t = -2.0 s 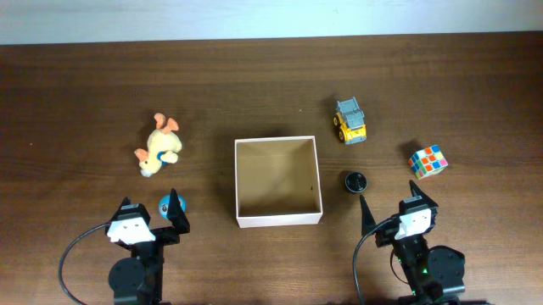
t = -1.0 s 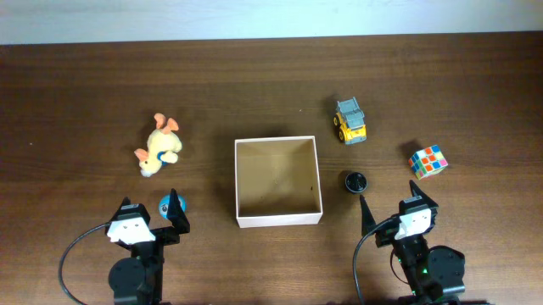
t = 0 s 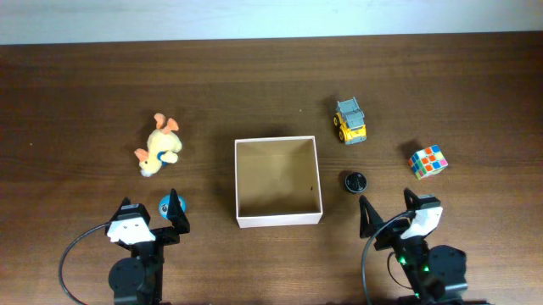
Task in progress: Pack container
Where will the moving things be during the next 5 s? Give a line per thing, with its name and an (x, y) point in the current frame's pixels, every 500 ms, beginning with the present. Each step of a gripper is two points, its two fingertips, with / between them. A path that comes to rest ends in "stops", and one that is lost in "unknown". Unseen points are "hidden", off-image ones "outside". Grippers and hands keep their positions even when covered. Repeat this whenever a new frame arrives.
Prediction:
robot's right gripper: (363, 197)/(401, 191) (377, 185)/(424, 179) (348, 134)/(387, 125) (344, 112)/(381, 100) (340, 116)/(375, 106) (338, 116)/(371, 110) (338, 121)/(365, 117) (340, 120)/(363, 117) (343, 119)/(364, 118) (347, 118)/(365, 118) (347, 120)/(365, 118)

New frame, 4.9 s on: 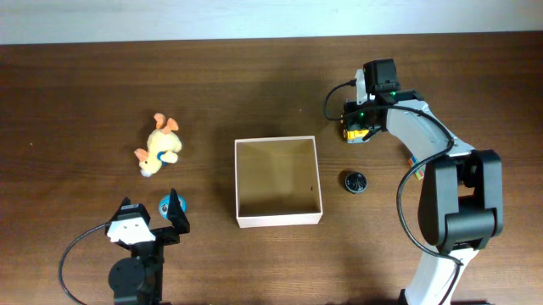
yellow and grey toy truck: (355, 121) (356, 121) (358, 122) (362, 114) (360, 110) (322, 128) (286, 145) (264, 156) (256, 160) stops
robot's right gripper: (347, 119)/(364, 117) (348, 120)/(363, 118) (349, 120)/(363, 119) (354, 108)/(369, 106) (356, 105)/(373, 103) (308, 129)/(324, 123) (273, 149)/(288, 141) (252, 156)/(267, 151) (247, 161)/(263, 158) (251, 170)/(267, 167) (249, 167)/(265, 164)

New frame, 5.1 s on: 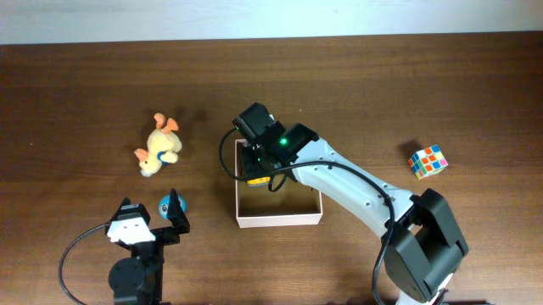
yellow and grey toy truck: (256, 164) (256, 164) (251, 170) (252, 173) (255, 173) (259, 171) (258, 172) (258, 172) (252, 173) (248, 174) (248, 175)
robot's right gripper: (248, 166)/(264, 163) (247, 165)/(263, 162) (242, 173)/(258, 170) (236, 172)/(262, 167) (263, 165)/(281, 160) (270, 156)/(287, 152) (270, 158)/(287, 154) (274, 170)/(290, 166) (265, 171)/(281, 167) (259, 172)/(275, 169) (265, 168)/(281, 163)

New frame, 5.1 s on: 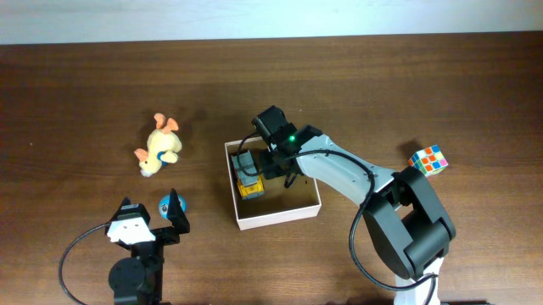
robot's right gripper: (268, 167)/(284, 162) (279, 163)/(295, 159) (285, 158)/(302, 157) (280, 160)/(297, 158) (282, 168)/(301, 164) (278, 147)/(301, 141) (364, 128)/(397, 124) (396, 152)/(434, 151) (428, 152)/(471, 158) (422, 156)/(460, 149) (413, 164)/(446, 155)

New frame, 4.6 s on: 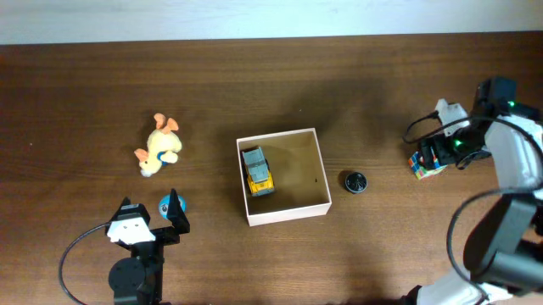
robot's right gripper: (417, 162)/(454, 154) (411, 164)/(444, 155) (409, 166)/(440, 156) (411, 166)/(437, 157) (406, 165)/(431, 159) (411, 169)/(441, 161) (418, 166)/(440, 158) (413, 162)/(431, 156) (411, 161)/(427, 155) (411, 154)/(427, 152) (412, 150)/(428, 152)

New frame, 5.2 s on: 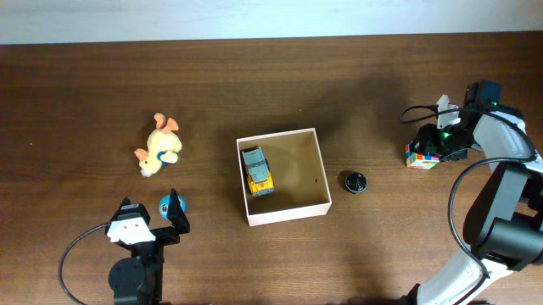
multicoloured puzzle cube: (422, 154) (421, 154) (421, 152) (388, 138) (358, 133) (330, 140) (303, 147) (304, 148) (296, 152) (302, 149) (301, 148)
robot's right gripper: (412, 149)/(428, 152) (411, 149)/(427, 152) (411, 145)/(426, 149) (387, 130)/(403, 133) (338, 127)/(354, 125) (304, 146)/(320, 140) (291, 144)/(306, 137) (294, 142)/(310, 135) (284, 152)/(299, 145) (289, 148)/(305, 140) (287, 144)/(304, 138)

